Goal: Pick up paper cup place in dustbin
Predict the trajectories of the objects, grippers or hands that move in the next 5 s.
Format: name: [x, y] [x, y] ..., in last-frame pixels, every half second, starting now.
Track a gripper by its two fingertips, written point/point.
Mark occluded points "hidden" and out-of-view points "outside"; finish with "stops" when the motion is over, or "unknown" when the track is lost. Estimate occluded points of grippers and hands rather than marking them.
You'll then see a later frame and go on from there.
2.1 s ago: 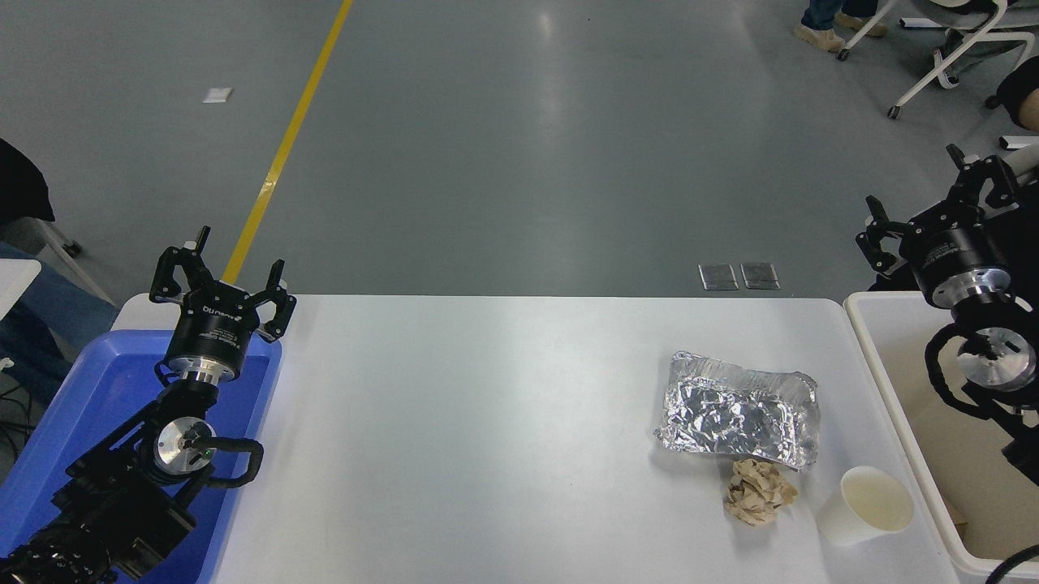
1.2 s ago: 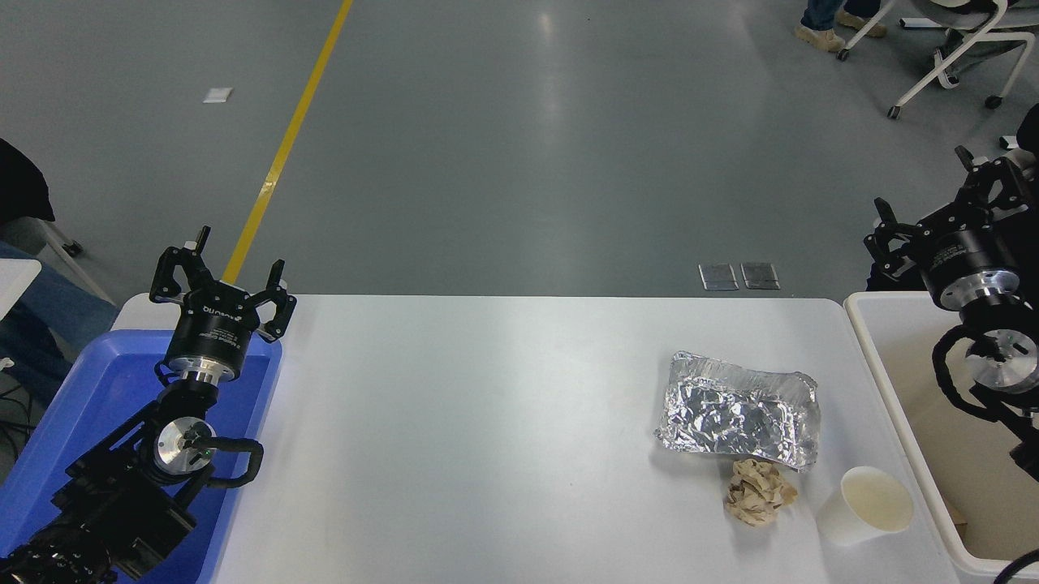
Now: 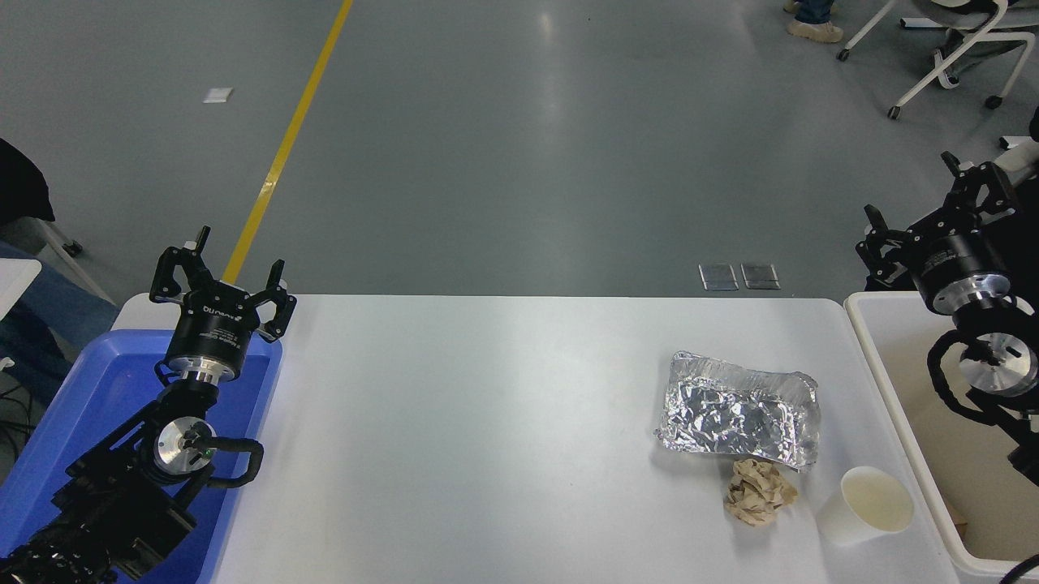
white paper cup: [865, 506] [865, 506] [865, 506] [865, 506] [865, 506] [865, 506] [865, 506] [865, 506] [865, 506] [867, 500] [875, 463]
robot's right gripper: [936, 152]/[865, 201] [952, 143]/[881, 195] [887, 96]/[882, 168] [877, 184]/[942, 226] [916, 314]/[1006, 352] [961, 407]/outside [938, 445]/[1031, 473] [903, 480]/[984, 509] [884, 509]/[957, 538] [895, 518]/[895, 518] [898, 481]/[898, 481]

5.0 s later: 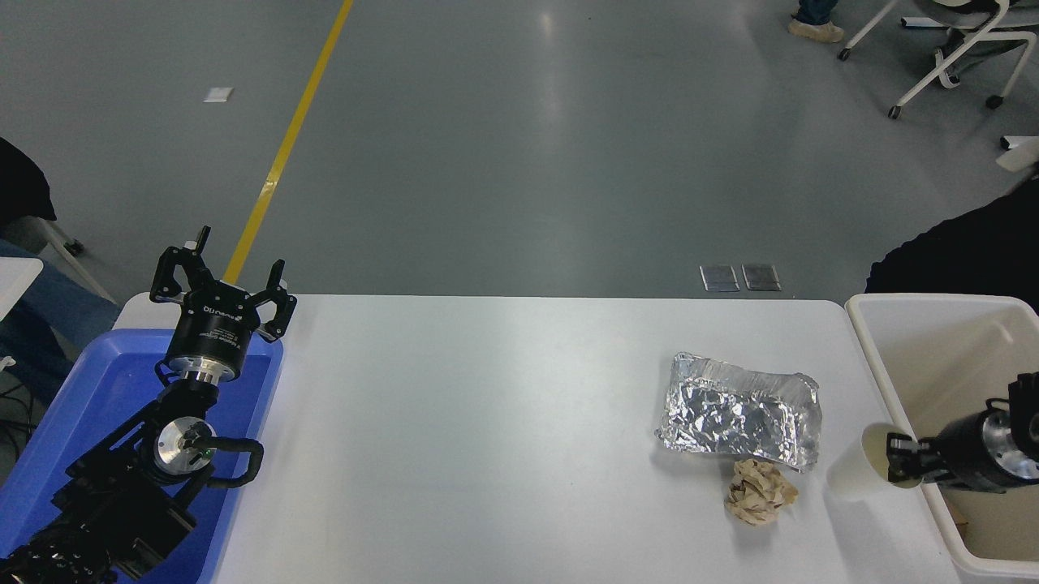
white paper cup: [875, 462] [899, 319] [908, 234] [927, 219] [972, 239] [997, 264] hidden [1026, 386] hidden hidden hidden
robot's right gripper: [899, 479]/[899, 479] [924, 351]/[924, 351] [932, 253]/[932, 253] [941, 241]/[941, 241] [988, 262]/[988, 262] [1037, 314]/[1037, 314] outside [1037, 386]/outside [1002, 290]/outside [851, 173]/[906, 215] [777, 119]/[843, 155]

